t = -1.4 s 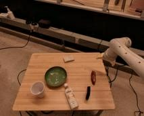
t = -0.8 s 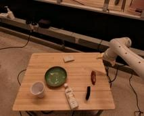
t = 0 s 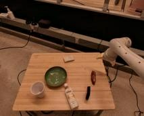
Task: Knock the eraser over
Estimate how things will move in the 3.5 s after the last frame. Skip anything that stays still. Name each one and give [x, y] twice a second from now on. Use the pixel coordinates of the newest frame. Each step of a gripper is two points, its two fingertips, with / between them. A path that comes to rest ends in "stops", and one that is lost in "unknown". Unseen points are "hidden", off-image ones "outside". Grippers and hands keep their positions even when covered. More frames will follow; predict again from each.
black eraser: [88, 93] [88, 93] [88, 93] [88, 93] [88, 93] [88, 93] [88, 93] [82, 92]
robot's right gripper: [112, 66]/[98, 60] [112, 66]/[98, 60] [112, 67]/[98, 61] [112, 74]/[100, 68] [110, 83]/[106, 81] [103, 93]/[102, 92] [99, 95]/[98, 95] [87, 83]/[86, 83]

